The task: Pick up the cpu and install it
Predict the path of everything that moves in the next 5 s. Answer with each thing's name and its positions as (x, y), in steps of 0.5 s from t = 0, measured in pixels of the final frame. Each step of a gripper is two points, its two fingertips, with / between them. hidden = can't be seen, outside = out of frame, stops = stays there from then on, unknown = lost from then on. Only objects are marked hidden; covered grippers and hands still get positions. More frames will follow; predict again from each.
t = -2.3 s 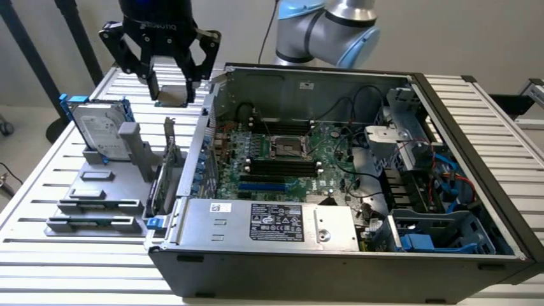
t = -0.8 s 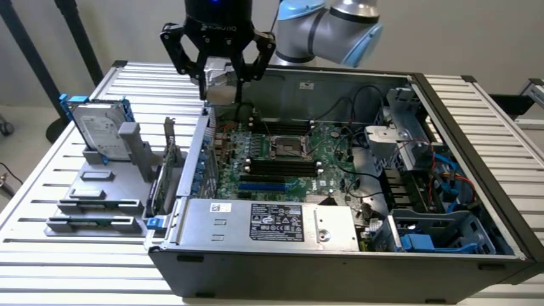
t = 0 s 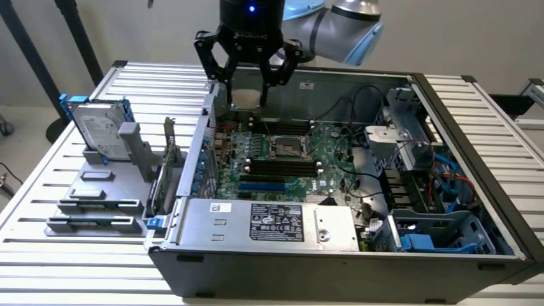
square silver CPU: (246, 99) (261, 101) (275, 102) (287, 103) (290, 103) (292, 102) (295, 102) (295, 103) (294, 104) stops
gripper: (261, 103)/(232, 101) (275, 105)/(247, 103) (288, 106)/(261, 105) (300, 107)/(274, 105) (307, 107)/(282, 105) (309, 107)/(284, 105) (307, 106)/(284, 104) (306, 105)/(283, 103) (304, 107)/(281, 106) stops

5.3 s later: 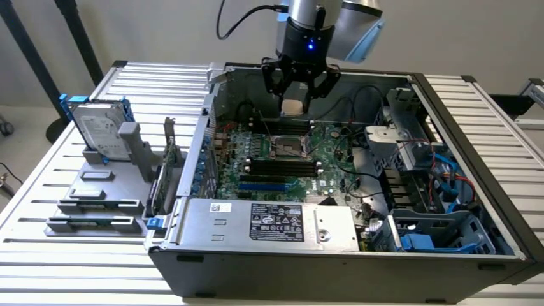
square silver CPU: (292, 108) (292, 109) (292, 109) (292, 110) (292, 110) (292, 111) (292, 113) (292, 114) (292, 117) stops
gripper: (303, 111)/(281, 109) (303, 111)/(280, 109) (303, 111)/(280, 109) (303, 113)/(281, 110) (303, 115)/(281, 110) (303, 116)/(281, 111) (303, 118)/(282, 112) (302, 120)/(283, 113) (302, 122)/(283, 114) stops

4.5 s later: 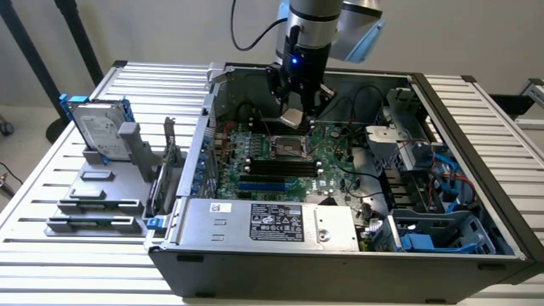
square silver CPU: (292, 118) (292, 120) (292, 121) (292, 123) (292, 125) (292, 127) (292, 129) (292, 130) (292, 132) stops
gripper: (302, 124)/(284, 115) (302, 126)/(285, 116) (301, 129)/(286, 117) (301, 131)/(287, 118) (301, 133)/(288, 120) (300, 135)/(289, 121) (299, 137)/(290, 123) (299, 139)/(291, 124) (298, 141)/(293, 126) stops

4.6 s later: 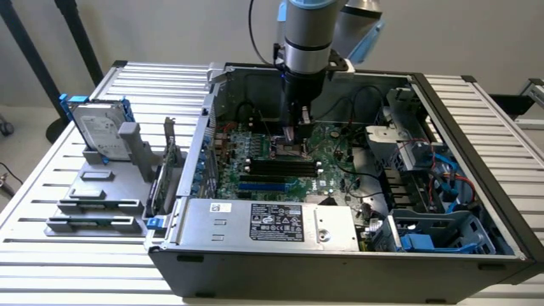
square silver CPU: (292, 133) (292, 135) (291, 136) (288, 137) (285, 138) (285, 139) (286, 140) (287, 141) stops
gripper: (298, 142)/(294, 128) (297, 144)/(295, 129) (294, 145)/(293, 130) (288, 145)/(287, 130) (285, 147)/(285, 132) (285, 148)/(285, 133) (286, 148)/(286, 133) stops

